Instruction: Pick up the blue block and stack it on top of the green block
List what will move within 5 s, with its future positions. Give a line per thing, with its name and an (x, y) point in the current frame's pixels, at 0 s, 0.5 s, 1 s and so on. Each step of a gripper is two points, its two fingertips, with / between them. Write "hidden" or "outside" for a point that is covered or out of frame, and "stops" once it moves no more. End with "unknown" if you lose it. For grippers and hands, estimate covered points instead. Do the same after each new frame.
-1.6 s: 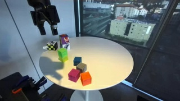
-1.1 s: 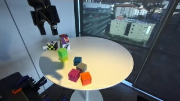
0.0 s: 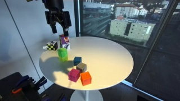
gripper: (66, 37)/(56, 34) (71, 38)/(60, 35) (73, 38)/(62, 35) (73, 38)/(62, 35) (77, 41)/(66, 37) (82, 47)/(72, 44) (84, 53)/(74, 49) (83, 57)/(74, 53) (84, 58)/(74, 56) (83, 58)/(73, 56) (83, 59)/(73, 57)

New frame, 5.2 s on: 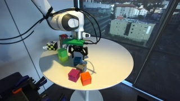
blue block: (78, 61) (78, 61) (77, 58) (77, 55) (77, 52) (73, 48) (70, 46) (69, 45) (68, 46) (67, 46) (65, 46)
gripper: (83, 60)/(73, 58) (83, 61)/(73, 60) (81, 61)/(76, 60) (82, 56)/(76, 55) (79, 52)/(74, 51) (76, 48)/(71, 47) (72, 46)/(67, 45) (71, 46)/(66, 45) (71, 46)/(66, 45) (69, 46)/(64, 45) (67, 46)/(62, 44)

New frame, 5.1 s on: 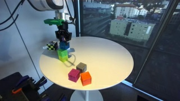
gripper: (67, 45)/(62, 44) (65, 45)/(60, 44) (64, 45)/(59, 44) (63, 45)/(58, 44) (64, 45)/(59, 44) (64, 46)/(59, 45) (64, 46)/(59, 45) (64, 47)/(59, 46) (65, 46)/(57, 44) (66, 45)/(57, 43) (66, 41)/(58, 39)

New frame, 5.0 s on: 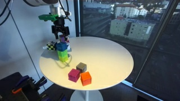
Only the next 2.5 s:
gripper: (66, 41)/(58, 39) (64, 37)/(56, 36) (59, 34)/(50, 33) (54, 30)/(45, 29) (49, 26)/(40, 25) (47, 24)/(37, 22)

